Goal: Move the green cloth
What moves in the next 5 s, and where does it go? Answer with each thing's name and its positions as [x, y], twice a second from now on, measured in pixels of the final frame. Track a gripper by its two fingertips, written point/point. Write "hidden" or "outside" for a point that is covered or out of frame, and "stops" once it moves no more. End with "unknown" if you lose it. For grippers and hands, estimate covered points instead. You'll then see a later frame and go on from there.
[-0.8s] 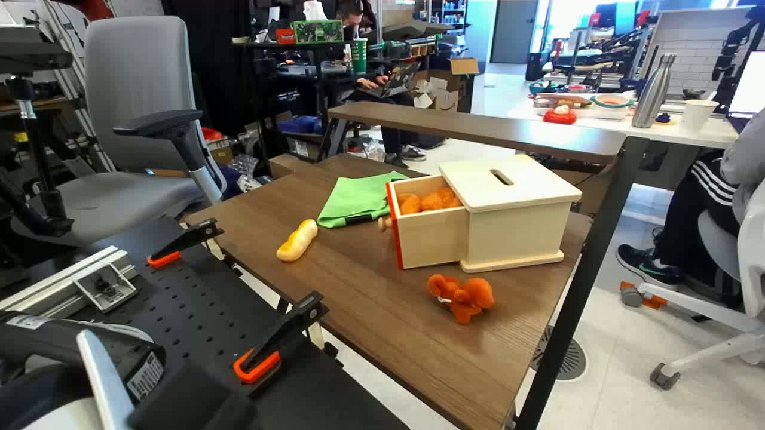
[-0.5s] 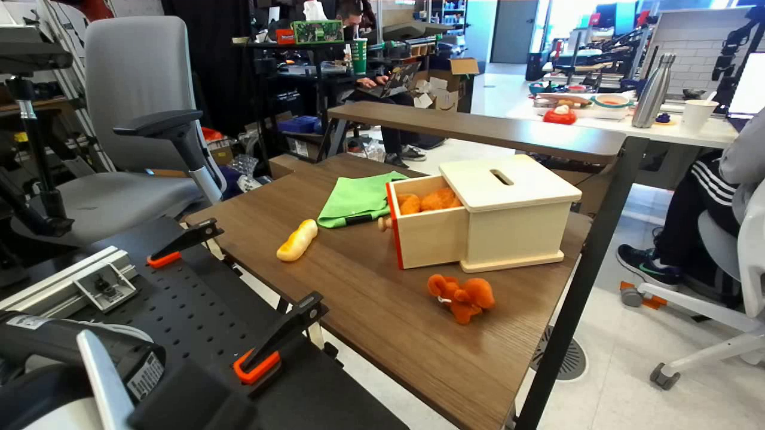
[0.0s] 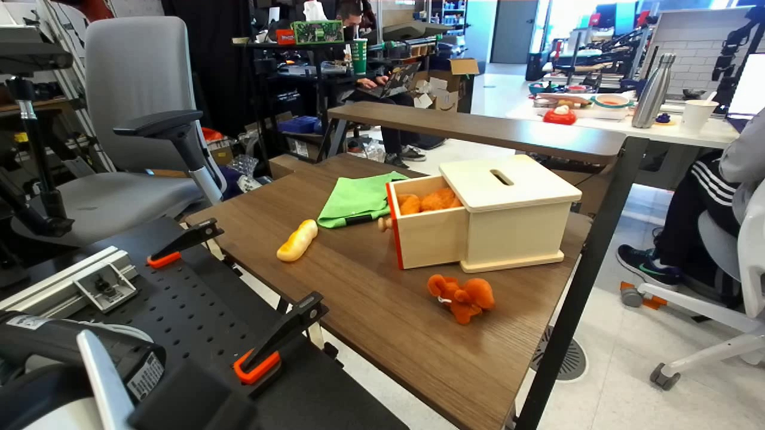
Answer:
green cloth: [360, 198] [360, 198] [360, 198] [360, 198] [360, 198] [360, 198] [360, 198] [360, 198] [359, 200] [354, 202] [336, 202]
gripper: outside outside [294, 37]/[236, 45] [337, 82]/[286, 86] [372, 114]/[324, 118] [384, 148]/[339, 151] [390, 174]/[346, 174] [392, 193]/[350, 192] [392, 204]/[351, 202] [386, 209]/[344, 210] [365, 213]/[323, 218]

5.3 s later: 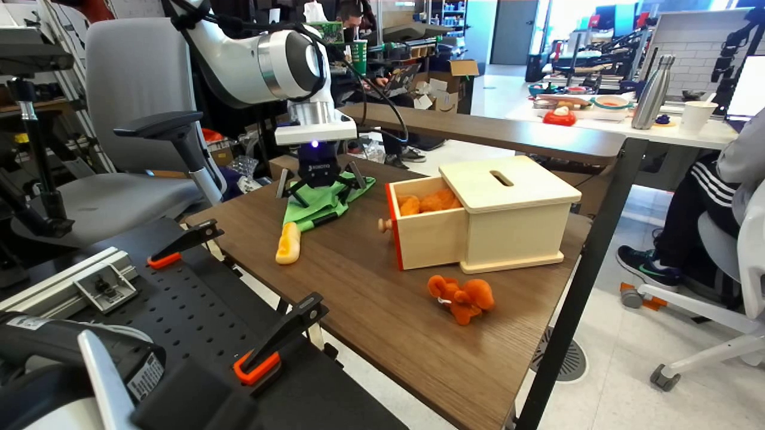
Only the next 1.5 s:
green cloth: [322, 201] [299, 200] [281, 201] [276, 202]
gripper: [348, 213]/[307, 219] [328, 211]/[287, 217] [308, 210]/[266, 217] [307, 194]/[265, 203]

